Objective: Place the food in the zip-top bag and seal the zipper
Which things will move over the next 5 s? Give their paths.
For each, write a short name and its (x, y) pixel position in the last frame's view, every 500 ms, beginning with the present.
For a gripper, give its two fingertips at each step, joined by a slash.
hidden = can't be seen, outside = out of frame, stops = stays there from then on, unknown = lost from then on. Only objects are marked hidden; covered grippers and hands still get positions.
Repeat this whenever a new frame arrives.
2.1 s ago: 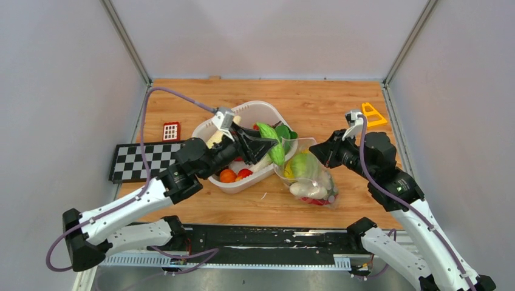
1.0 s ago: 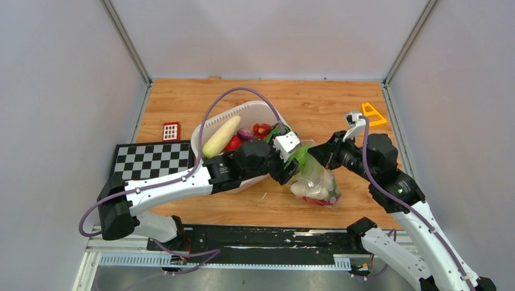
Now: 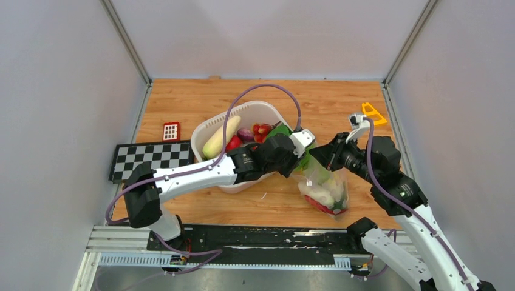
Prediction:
clear zip-top bag: (320, 179) (318, 177) (316, 177) (312, 171) (308, 166) stops
robot's left gripper: (294, 161)/(298, 165) (286, 149)/(298, 162) (270, 152)/(287, 162) (282, 157)/(284, 158) (284, 147)/(284, 147) (302, 142)/(302, 142) (287, 138)/(299, 142) (260, 136)/(280, 145) (234, 143)/(256, 150) (238, 152)/(259, 158) (237, 159)/(255, 170)
robot's right gripper: (310, 150)/(311, 150) (319, 146)/(320, 146) (317, 148)/(318, 147) (313, 149)/(314, 149) (314, 147)/(315, 146) (325, 138)/(326, 138) (329, 139)/(331, 139) (331, 140)/(333, 140) (327, 141)/(328, 141) (326, 143)/(328, 143) (321, 145)/(322, 145)

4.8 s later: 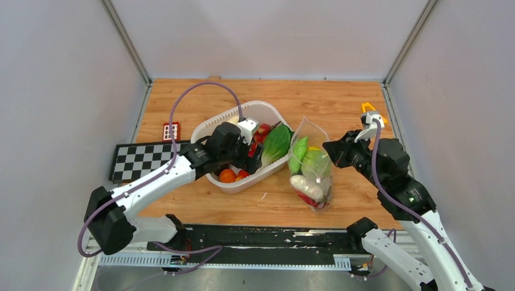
white radish with green leaves: (221, 135) (221, 135) (221, 136) (223, 138) (221, 143) (221, 145) (221, 145) (221, 145) (228, 144) (252, 138) (253, 145)
robot's left gripper: (242, 153)/(260, 164) (228, 161)/(246, 174) (212, 164)/(230, 179) (212, 175)/(220, 183) (223, 158)/(223, 158) (224, 154)/(236, 163) (214, 149)/(232, 159) (200, 145)/(221, 154) (210, 152)/(221, 157) (238, 147)/(250, 152) (234, 153)/(250, 160)

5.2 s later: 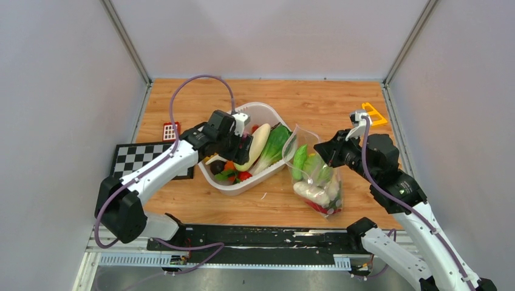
green bumpy gourd: (299, 162) (299, 163) (299, 164) (298, 168) (298, 171) (297, 173) (295, 172) stops
white radish with green leaves: (252, 149) (252, 140) (254, 126) (278, 123) (291, 123) (297, 136) (296, 133) (294, 128) (277, 142) (260, 159) (259, 159)
robot's left gripper: (232, 153)/(248, 160) (237, 164)/(246, 168) (239, 144)/(248, 150) (282, 134)/(288, 140) (290, 144)/(298, 148) (294, 157)/(302, 161) (297, 167)/(308, 172) (290, 142)/(304, 149) (295, 151)/(296, 151) (266, 144)/(274, 148) (255, 145)/(270, 162)

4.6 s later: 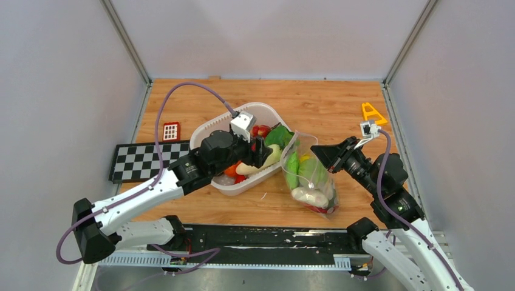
white radish with green leaves: (260, 159) (259, 159) (256, 157) (255, 145) (267, 130) (285, 149) (301, 164) (303, 168) (297, 164) stops
robot's left gripper: (256, 141)/(272, 150) (258, 148)/(271, 166) (270, 149)/(276, 159) (247, 124)/(259, 133) (266, 121)/(272, 124) (282, 138)/(288, 138) (302, 152)/(310, 152) (304, 157)/(313, 162) (287, 152)/(302, 167) (263, 148)/(280, 158) (280, 159)/(283, 161)

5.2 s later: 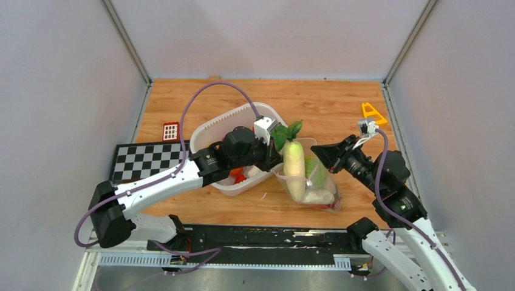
clear zip-top bag: (309, 175) (302, 170) (301, 169) (303, 169) (304, 170) (305, 170) (305, 171) (302, 172) (301, 174) (301, 174) (295, 175)
robot's left gripper: (284, 159)/(284, 159) (290, 141)/(290, 141) (292, 140)/(292, 140) (292, 140)/(292, 140) (292, 140)/(292, 140) (291, 139)/(291, 139) (291, 139)/(291, 139) (287, 136)/(287, 136) stops
robot's right gripper: (312, 146)/(313, 146) (322, 137)/(331, 135) (318, 138)/(329, 133) (301, 145)/(314, 143) (301, 145)/(307, 144) (296, 146)/(314, 141) (295, 145)/(310, 140) (293, 156)/(305, 145) (292, 163)/(302, 151) (286, 165)/(297, 154) (300, 164)/(311, 153)

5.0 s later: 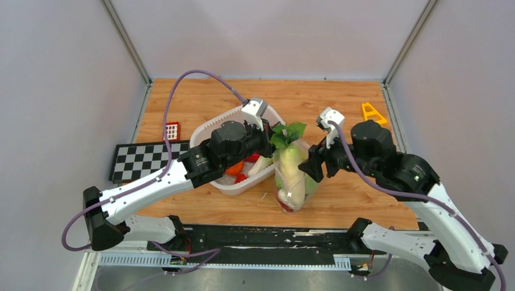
white radish with green leaves: (291, 170) (284, 170) (283, 170) (281, 173) (288, 174) (290, 174) (282, 171) (286, 167) (292, 164) (299, 162) (299, 158)
clear zip-top bag: (295, 175) (291, 174) (291, 174) (291, 177) (295, 178) (297, 178) (290, 170) (291, 168) (296, 166) (303, 166) (303, 164)
robot's left gripper: (285, 136)/(285, 136) (285, 134)/(285, 134) (285, 135)/(285, 135) (285, 137)/(285, 137) (286, 138)/(286, 138) (286, 139)/(286, 139) (283, 130)/(283, 130) (287, 131)/(287, 131) (307, 135)/(307, 135) (303, 138)/(316, 151) (270, 137)/(285, 155)
robot's right gripper: (299, 165)/(311, 152) (290, 156)/(293, 153) (283, 148)/(287, 145) (279, 150)/(283, 147) (285, 149)/(291, 146) (282, 158)/(292, 151) (302, 152)/(320, 142) (298, 153)/(299, 152) (305, 148)/(306, 148) (318, 142)/(319, 142) (318, 135)/(319, 136)

